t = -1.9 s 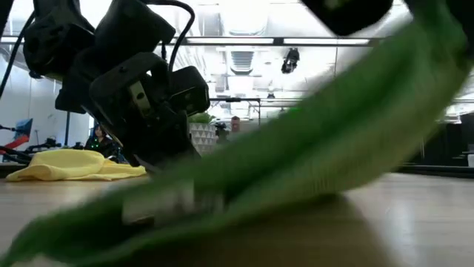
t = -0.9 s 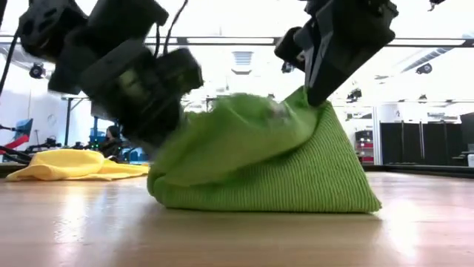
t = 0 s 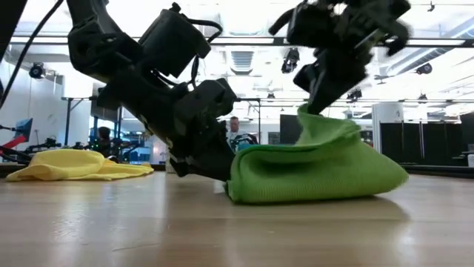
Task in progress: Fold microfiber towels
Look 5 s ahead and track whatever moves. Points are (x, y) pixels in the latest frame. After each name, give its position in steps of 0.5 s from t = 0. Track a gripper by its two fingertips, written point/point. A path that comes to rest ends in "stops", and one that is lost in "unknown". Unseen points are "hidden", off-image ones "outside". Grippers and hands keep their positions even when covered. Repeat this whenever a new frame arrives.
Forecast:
green microfiber towel: (315, 163) (306, 169) (300, 171) (294, 168) (288, 169) (285, 170) stops
robot's left gripper: (245, 183)/(245, 183) (245, 184)/(245, 184) (245, 184)/(245, 184) (245, 183)/(245, 183) (245, 179)/(245, 179) (236, 127)/(236, 127) (234, 132)/(237, 130) (254, 145)/(264, 145) (259, 151)/(262, 153) (258, 149)/(258, 149) (251, 154)/(251, 154)
robot's right gripper: (308, 115)/(308, 115) (302, 137)/(302, 137) (298, 157)/(298, 157) (290, 161)/(290, 161) (284, 159)/(284, 159) (283, 159)/(283, 159) (283, 159)/(283, 159) (284, 160)/(284, 160) (284, 160)/(284, 160) (285, 159)/(285, 159) (290, 153)/(289, 154)

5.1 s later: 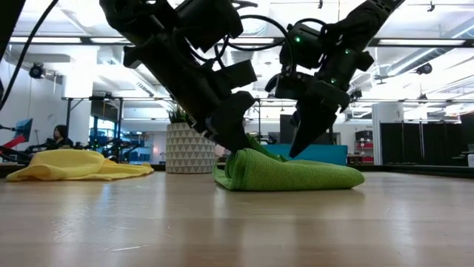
green microfiber towel: (284, 171) (284, 172) (281, 173) (274, 174) (269, 174) (267, 174) (267, 174) (267, 175) (263, 176) (259, 176) (257, 176)
robot's left gripper: (250, 154)/(250, 154) (242, 152)/(242, 152) (228, 162)/(228, 162) (222, 150)/(222, 150) (217, 142)/(222, 145) (223, 156)/(224, 157) (238, 142)/(238, 142) (227, 149)/(227, 149) (221, 182)/(221, 182) (197, 153)/(197, 153) (169, 143)/(169, 143)
robot's right gripper: (292, 154)/(291, 155) (301, 177)/(300, 177) (300, 176)/(299, 176) (288, 164)/(288, 164) (266, 159)/(266, 159) (263, 164)/(263, 164) (278, 157)/(278, 158) (279, 169)/(279, 169) (279, 169)/(279, 170) (279, 146)/(279, 147) (285, 136)/(283, 138)

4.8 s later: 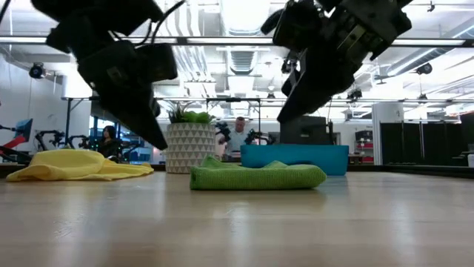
green microfiber towel: (257, 176) (257, 176) (258, 176) (260, 171) (258, 143) (255, 115) (261, 100) (281, 103) (286, 112) (274, 129) (275, 143)
robot's left gripper: (164, 147)/(164, 146) (176, 149)/(176, 149) (197, 130)/(192, 128) (222, 194)/(210, 202) (198, 201)/(196, 205) (201, 122)/(201, 122) (216, 20)/(216, 20) (256, 50)/(256, 50) (262, 75)/(262, 75) (253, 97)/(253, 97) (256, 118)/(256, 118)
robot's right gripper: (281, 118)/(280, 119) (290, 155)/(278, 155) (301, 196)/(284, 186) (294, 194)/(286, 187) (299, 194)/(295, 189) (289, 125)/(289, 125) (286, 26)/(286, 26) (306, 58)/(306, 59) (303, 85)/(303, 85) (289, 112)/(289, 112) (292, 131)/(292, 131)

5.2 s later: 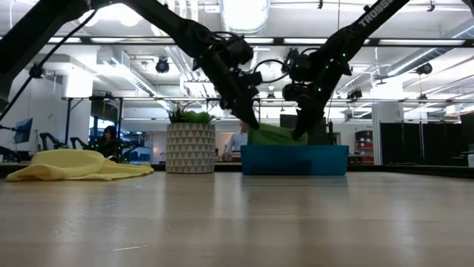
green microfiber towel: (277, 148) (278, 152) (279, 155) stops
robot's left gripper: (255, 125)/(255, 125) (255, 133)/(255, 133) (254, 124)/(256, 122) (259, 141)/(261, 141) (257, 124)/(257, 124) (254, 150)/(254, 150) (224, 91)/(224, 91) (126, 80)/(126, 80) (76, 132)/(84, 134) (76, 161)/(82, 164) (81, 152)/(84, 154)
robot's right gripper: (295, 139)/(295, 139) (297, 148)/(297, 148) (294, 126)/(295, 129) (296, 145)/(296, 148) (292, 138)/(292, 139) (293, 139)/(294, 141) (297, 105)/(298, 108) (294, 70)/(293, 74) (288, 65)/(288, 69) (286, 57)/(286, 61) (285, 57)/(285, 61)

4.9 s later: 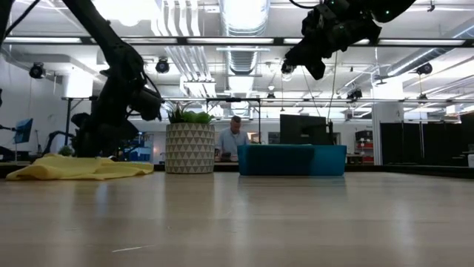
yellow microfiber towel: (78, 168) (78, 168) (78, 168) (78, 168) (77, 168) (75, 160) (82, 137) (93, 97) (126, 65) (157, 46) (168, 40)
robot's left gripper: (81, 159)/(84, 162) (86, 147)/(90, 149) (83, 154)/(87, 156) (85, 156)/(89, 158) (81, 162)/(84, 164) (76, 136)/(76, 136) (58, 87)/(58, 87) (103, 51)/(103, 51) (133, 15)/(133, 15) outside outside
robot's right gripper: (285, 57)/(285, 61) (285, 57)/(285, 61) (285, 57)/(285, 61) (285, 57)/(285, 61) (285, 57)/(285, 61) (285, 57)/(285, 61) (269, 43)/(269, 48) outside/(224, 0) outside outside outside/(186, 0)

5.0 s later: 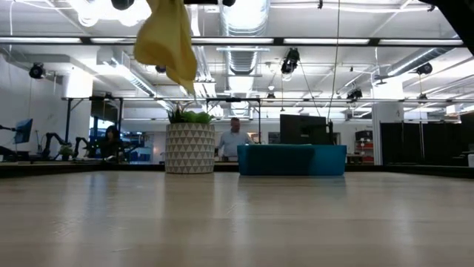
yellow microfiber towel: (168, 40) (167, 45) (167, 44) (173, 43) (170, 38) (182, 39) (180, 36) (193, 54) (206, 74) (234, 82) (264, 84)
robot's right gripper: outside/(186, 0) (179, 4)/(189, 6) outside outside outside/(191, 2) (190, 15)/(197, 17) (193, 40)/(198, 41) (209, 51)/(209, 51) (240, 34)/(240, 34) (274, 1)/(274, 1) outside

